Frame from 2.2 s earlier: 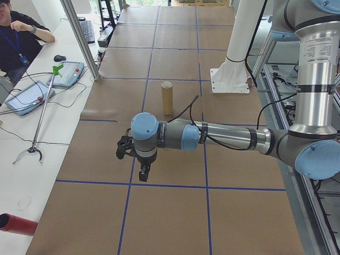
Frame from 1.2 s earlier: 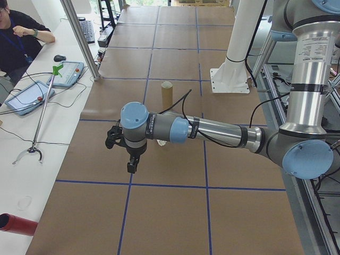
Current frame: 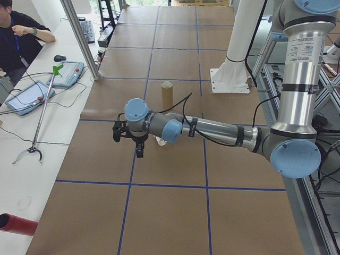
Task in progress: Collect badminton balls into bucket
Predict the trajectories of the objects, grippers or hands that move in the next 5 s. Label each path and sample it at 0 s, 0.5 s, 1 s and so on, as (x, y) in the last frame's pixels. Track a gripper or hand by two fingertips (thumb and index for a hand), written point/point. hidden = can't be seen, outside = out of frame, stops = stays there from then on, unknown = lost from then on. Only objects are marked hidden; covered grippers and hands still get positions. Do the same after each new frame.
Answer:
white shuttlecock: (161, 140) hidden hidden hidden hidden hidden hidden hidden hidden hidden (168, 106)
black robot gripper: (140, 157)/(141, 152) (148, 153)/(149, 148) (157, 149)/(158, 144) (163, 146)/(164, 141) (164, 144)/(164, 141) (164, 142)/(165, 140) (165, 138)/(165, 136) (165, 134)/(166, 132) (166, 127)/(166, 125) (167, 117)/(168, 115) (168, 106)/(169, 105)
human hand with wristwatch: (13, 28)/(14, 33) (8, 21)/(9, 26) (4, 14)/(5, 18) (1, 9)/(2, 13) outside outside outside outside (4, 3)/(4, 6) (11, 7)/(9, 9) (17, 11)/(13, 11)

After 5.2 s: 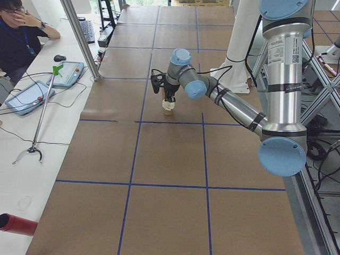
white shuttlecock: (168, 106) (164, 91) (161, 78) (164, 78) (168, 78) (168, 78) (167, 81) (167, 85) stops
black robot gripper: (169, 103)/(169, 101) (164, 88)/(164, 86) (160, 74)/(160, 73) (164, 74)/(164, 73) (168, 74)/(168, 73) (167, 75)/(167, 73) (167, 76)/(167, 73) (167, 76)/(167, 72) (153, 84)/(153, 79) (137, 92)/(139, 87) (141, 134)/(142, 129)
human hand with wristwatch: (19, 12)/(14, 12) (27, 10)/(24, 7) (34, 8)/(33, 3) (34, 7)/(33, 2) (33, 6)/(32, 2) (35, 12)/(28, 13) (35, 16)/(28, 18) (35, 20)/(29, 22) (30, 18)/(23, 22) (24, 15)/(16, 21) (22, 15)/(14, 22)

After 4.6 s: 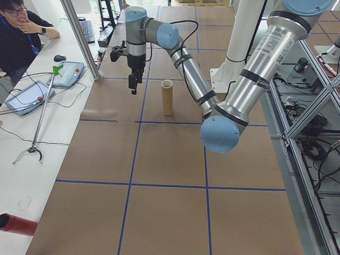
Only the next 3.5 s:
black robot gripper: (133, 94)/(135, 89) (143, 147)/(145, 142) (151, 195)/(153, 190) (144, 194)/(146, 189) (138, 193)/(139, 188) stops
human hand with wristwatch: (23, 14)/(14, 21) (22, 15)/(14, 22) (21, 17)/(14, 22) (20, 17)/(13, 23) (19, 18)/(12, 23) (20, 19)/(13, 24) (21, 20)/(14, 25) (21, 21)/(15, 25)

